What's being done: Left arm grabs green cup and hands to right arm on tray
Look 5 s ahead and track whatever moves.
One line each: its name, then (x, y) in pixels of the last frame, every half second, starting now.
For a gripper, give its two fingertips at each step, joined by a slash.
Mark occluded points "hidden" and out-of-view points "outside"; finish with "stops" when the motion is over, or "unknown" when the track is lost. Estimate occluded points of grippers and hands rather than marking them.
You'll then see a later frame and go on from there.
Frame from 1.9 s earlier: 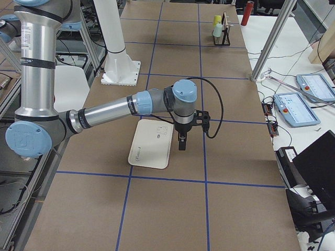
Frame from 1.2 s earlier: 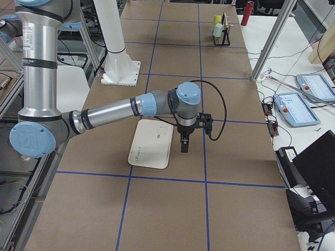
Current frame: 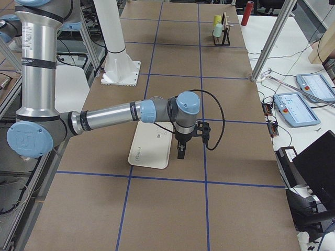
pale green cup: (217, 30) (217, 30) (217, 30) (217, 30) (217, 30) (217, 30) (217, 30) (217, 30) (217, 30) (218, 27) (219, 23)
robot's left gripper: outside (199, 2)/(199, 6) (210, 12)/(208, 18) (214, 20)/(213, 26) (215, 24)/(214, 30) (214, 26)/(214, 32) (216, 25)/(216, 31) (217, 26)/(217, 32) (218, 25)/(218, 32) (219, 26)/(218, 31) (222, 21)/(222, 26)
robot's right gripper: (182, 140)/(182, 157) (184, 138)/(185, 154) (183, 136)/(185, 152) stops

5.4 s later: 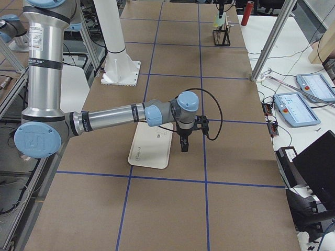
pale green cup: (219, 19) (211, 18) (204, 25) (200, 30) (198, 29) (196, 28) (191, 23) (184, 16) (181, 16) (178, 16) (176, 17)
robot's left gripper: (221, 15)/(221, 19) (213, 9)/(213, 13) (203, 21)/(204, 24) (201, 32)/(204, 31) (198, 34)/(203, 30) (194, 30)/(199, 24) (187, 24)/(194, 18) (181, 18)/(189, 12) (177, 16)/(185, 10) (175, 18)/(183, 12) (172, 19)/(180, 14)
robot's right gripper: (181, 135)/(183, 150) (184, 129)/(188, 144) (192, 106)/(195, 119) (192, 78)/(193, 92) (188, 58)/(188, 72) (182, 38)/(180, 53) (176, 30)/(175, 44) (177, 24)/(175, 36) (178, 22)/(176, 34) (177, 20)/(175, 31) (175, 20)/(174, 28)

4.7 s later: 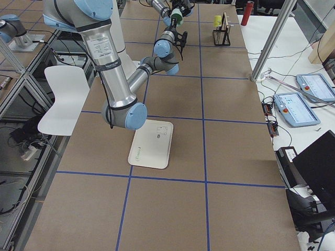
pale green cup: (176, 17) (175, 17) (175, 16) (175, 23) (179, 49) (183, 75) (183, 103) (173, 117) (162, 131) (156, 137) (153, 140)
robot's left gripper: (174, 18)/(182, 13) (170, 20)/(179, 14) (169, 21)/(177, 15) (168, 19)/(179, 11) (176, 20)/(187, 11) (182, 28)/(191, 20) (184, 29)/(194, 22) stops
robot's right gripper: (176, 20)/(175, 30) (175, 20)/(174, 27) (174, 22)/(173, 24) (173, 22)/(173, 23) (178, 43)/(178, 44) (182, 80)/(181, 80) (181, 112)/(180, 112) (164, 133)/(164, 133) (159, 141)/(159, 142) (157, 143)/(157, 144) (156, 144)/(156, 146)

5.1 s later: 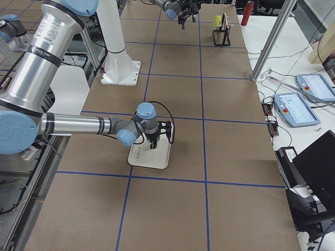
robot's left gripper: (185, 29)/(194, 23) (188, 34)/(197, 29) (197, 30)/(204, 27) (206, 12)/(209, 12) (204, 1)/(203, 5) outside/(195, 2) outside/(191, 0) outside outside stops
robot's right gripper: (156, 144)/(156, 147) (153, 136)/(153, 149) (164, 131)/(164, 147) (187, 124)/(188, 140) (194, 121)/(196, 136) (197, 124)/(199, 139) (196, 128)/(198, 143) (195, 129)/(196, 145) (191, 128)/(192, 144) (188, 131)/(188, 148) (184, 138)/(185, 154)

